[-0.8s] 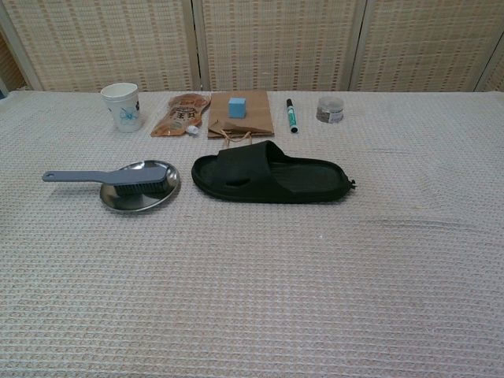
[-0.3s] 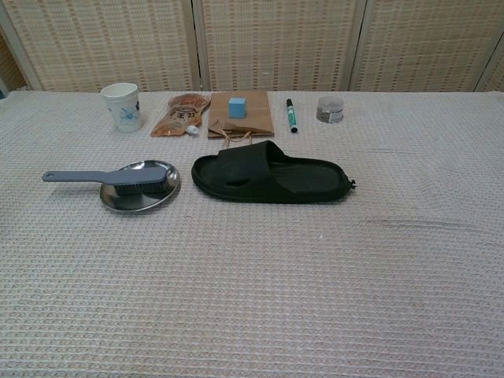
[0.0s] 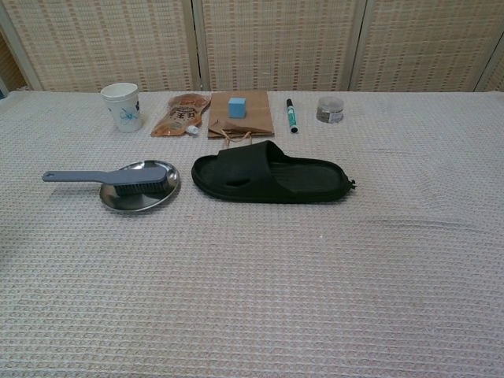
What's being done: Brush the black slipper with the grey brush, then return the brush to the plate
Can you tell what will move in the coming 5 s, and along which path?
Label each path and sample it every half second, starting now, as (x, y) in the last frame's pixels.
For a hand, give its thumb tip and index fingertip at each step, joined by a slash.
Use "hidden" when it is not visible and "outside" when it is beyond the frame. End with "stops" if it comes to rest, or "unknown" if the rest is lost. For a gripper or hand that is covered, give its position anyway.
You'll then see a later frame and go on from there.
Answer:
grey brush: (113, 180) (113, 180) (113, 180) (113, 180) (113, 181) (113, 176) (107, 158) (117, 141) (150, 141) (186, 153) (190, 157)
left robot hand: outside (98, 191)/(136, 137) (117, 190)/(148, 149) (131, 188)/(154, 160) (137, 187)/(154, 167) (135, 183)/(152, 162) (129, 164)/(146, 142) (139, 147)/(156, 126) (172, 148)/(189, 128) (209, 159)/(224, 139) (213, 163)/(228, 143)
right robot hand: outside outside outside outside outside outside (420, 191)/(368, 152) (375, 202)/(329, 170) (352, 206)/(307, 180) (353, 204)/(308, 180) (356, 202)/(310, 179)

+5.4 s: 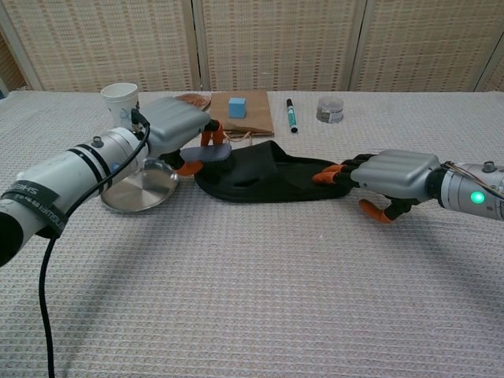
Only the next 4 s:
grey brush: (179, 158) (195, 157) (191, 157) (182, 156) (179, 153) (128, 158) (110, 172) (119, 177) (121, 178)
left robot hand: (202, 164)/(218, 143) (217, 163)/(234, 144) (214, 163)/(231, 144) (206, 162)/(222, 143) (202, 160)/(218, 140) (150, 166)/(167, 145) (132, 180)/(150, 160) (136, 181)/(166, 138) (84, 146)/(117, 80)
right robot hand: (360, 202)/(313, 179) (363, 202)/(317, 179) (365, 201)/(318, 179) (366, 200)/(319, 179) (367, 201)/(320, 179) (367, 203)/(319, 180) (368, 202)/(321, 180) (369, 205)/(321, 177) (419, 184)/(364, 129)

